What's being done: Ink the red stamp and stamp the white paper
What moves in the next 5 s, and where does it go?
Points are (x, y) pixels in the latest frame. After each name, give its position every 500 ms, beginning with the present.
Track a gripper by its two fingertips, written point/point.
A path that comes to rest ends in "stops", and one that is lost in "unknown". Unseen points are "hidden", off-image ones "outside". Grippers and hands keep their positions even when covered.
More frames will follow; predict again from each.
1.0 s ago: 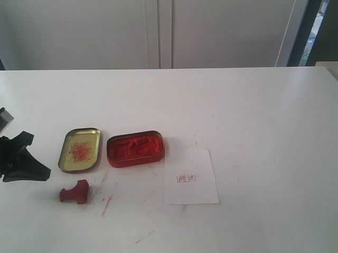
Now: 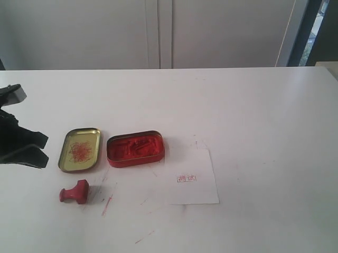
robot's left gripper: (45, 165)/(46, 164) (27, 152)/(29, 152) (27, 150)/(29, 150) (27, 148)/(29, 148) (20, 131)/(22, 131) outside outside outside outside outside outside

